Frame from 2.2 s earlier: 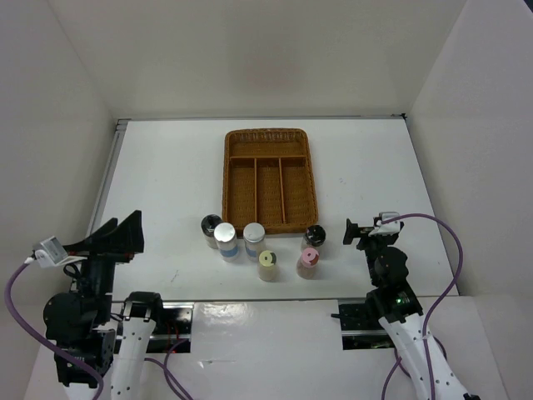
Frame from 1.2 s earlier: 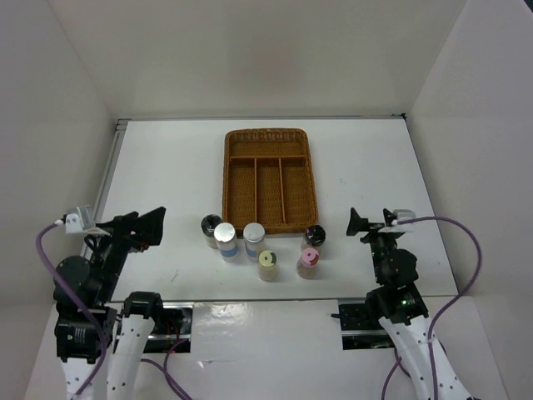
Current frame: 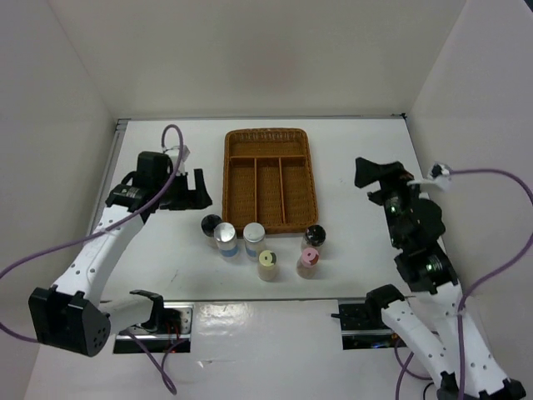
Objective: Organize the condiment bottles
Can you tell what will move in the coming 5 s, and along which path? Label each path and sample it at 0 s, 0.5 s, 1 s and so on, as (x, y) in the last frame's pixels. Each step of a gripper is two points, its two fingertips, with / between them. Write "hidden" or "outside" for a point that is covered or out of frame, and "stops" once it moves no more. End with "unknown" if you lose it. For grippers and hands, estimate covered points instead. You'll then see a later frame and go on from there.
black-capped bottle of white powder: (212, 231) (212, 231) (212, 231) (211, 231) (210, 231) (208, 213) (218, 185) (234, 169) (239, 162) stops
robot's left gripper: (185, 202)/(211, 202) (196, 210)/(221, 213) (194, 217)/(214, 218) (200, 220)/(215, 222) (205, 221)/(210, 221) (201, 213)/(206, 214) (211, 160)/(216, 160) (233, 150)/(237, 151) (236, 153)/(240, 153) (231, 150)/(248, 152) (208, 157)/(237, 162)
robot's right gripper: (358, 158)/(379, 172) (346, 160)/(373, 169) (340, 165)/(367, 172) (334, 170)/(362, 177) (334, 171)/(362, 178) (334, 172)/(361, 179) (327, 175)/(354, 182) (330, 168)/(357, 176) stops

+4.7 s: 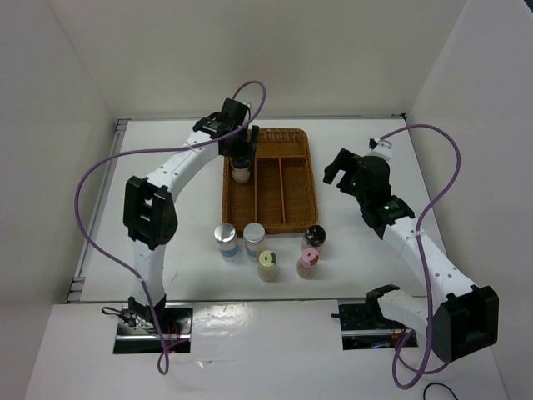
silver-capped blue-label bottle: (227, 241) (227, 241) (227, 241) (227, 241) (227, 241) (220, 241) (231, 192) (262, 160) (275, 149) (269, 155) (267, 160)
robot's left gripper: (226, 153)/(250, 157) (195, 175)/(225, 179) (211, 219)/(238, 227) (206, 228)/(233, 236) (209, 230)/(236, 237) (215, 230)/(233, 236) (209, 174)/(231, 180) (254, 147)/(273, 154) (271, 128)/(289, 135) (262, 140)/(279, 147) (263, 151)/(279, 157)

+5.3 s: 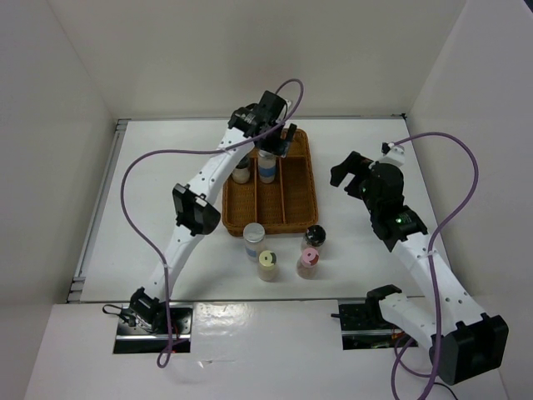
silver-capped blue-label bottle: (254, 242) (254, 242) (254, 242) (254, 242) (254, 242) (254, 239) (263, 206) (267, 187) (271, 178) (270, 182) (268, 183)
robot's left gripper: (259, 146)/(283, 155) (224, 143)/(254, 155) (227, 206)/(253, 216) (240, 221)/(266, 233) (239, 225)/(265, 236) (246, 231)/(264, 238) (254, 198)/(274, 206) (257, 175)/(276, 183) (266, 166)/(284, 173) (265, 173)/(282, 180) (262, 170)/(279, 175)
robot's right gripper: (334, 168)/(359, 178) (334, 168)/(358, 180) (340, 171)/(363, 184) (341, 174)/(364, 188) (341, 175)/(364, 189) (342, 176)/(365, 190) (341, 176)/(365, 190) (338, 178)/(362, 191) (331, 183)/(355, 194) (315, 175)/(341, 174) (281, 219)/(305, 205)

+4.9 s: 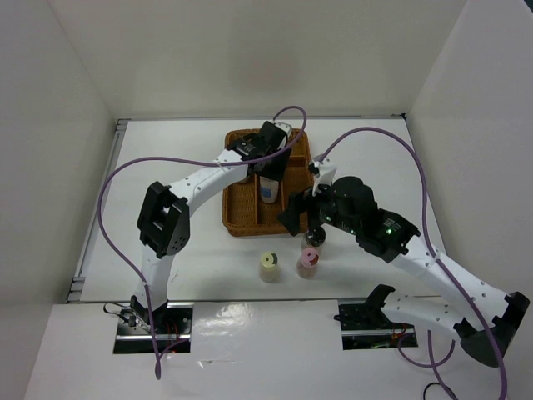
yellow-capped bottle: (268, 267) (268, 267) (268, 267) (268, 267) (268, 267) (270, 266) (279, 222) (300, 170) (295, 155) (294, 153) (298, 170)
robot's left gripper: (262, 171)/(279, 176) (255, 168)/(280, 176) (215, 126)/(244, 128) (162, 161)/(190, 157) (157, 170)/(185, 165) (158, 172)/(185, 167) (159, 175)/(186, 171) (166, 183)/(191, 179) (168, 182)/(192, 176) (166, 177)/(189, 170) (168, 177)/(191, 170)
robot's right gripper: (277, 216)/(302, 202) (282, 226)/(306, 212) (264, 244)/(287, 227) (255, 261)/(278, 242) (258, 264)/(277, 249) (261, 263)/(274, 253) (294, 176)/(311, 174) (303, 153)/(318, 154) (291, 148)/(305, 148) (290, 143)/(304, 143) (293, 163)/(307, 163)

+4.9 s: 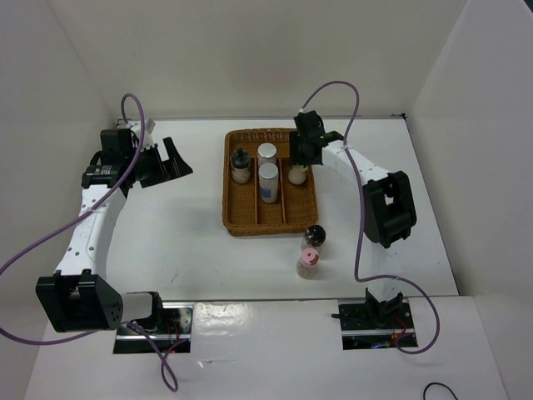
black-capped bottle of brown spice: (313, 240) (313, 240) (313, 240) (313, 240) (313, 240) (313, 240) (300, 235) (277, 226) (247, 196) (239, 189) (239, 184)
robot's left gripper: (168, 177)/(191, 170) (168, 178)/(191, 171) (172, 184)/(194, 178) (172, 188)/(194, 183) (171, 191)/(194, 185) stops
robot's right gripper: (293, 162)/(307, 161) (289, 162)/(314, 162) (305, 156)/(334, 157) (311, 215)/(333, 217) (311, 226)/(329, 228) (311, 231)/(322, 231) (311, 227)/(320, 227) (280, 214)/(289, 212) (246, 183)/(254, 180) (236, 178)/(244, 176) (235, 172)/(242, 170)

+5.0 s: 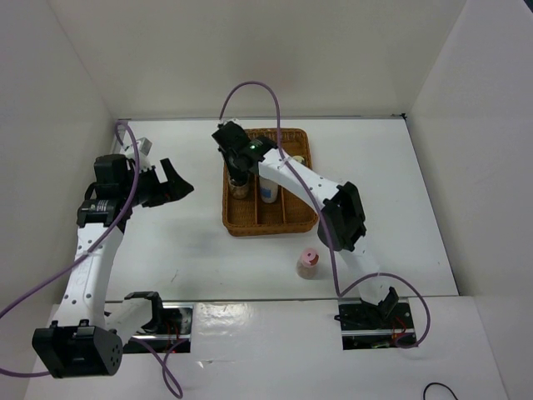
pink-capped bottle: (308, 263) (308, 263) (308, 263) (308, 263) (308, 263) (308, 263) (308, 263) (299, 266) (302, 222) (303, 190) (299, 194)
robot's right gripper: (235, 173)/(242, 170) (228, 177)/(254, 167) (243, 206)/(274, 197) (287, 257)/(319, 258) (293, 252)/(324, 256) (295, 246)/(323, 249) (295, 252)/(321, 255) (297, 258)/(314, 259) (291, 201)/(308, 204) (298, 180)/(314, 182) (293, 187)/(309, 187)

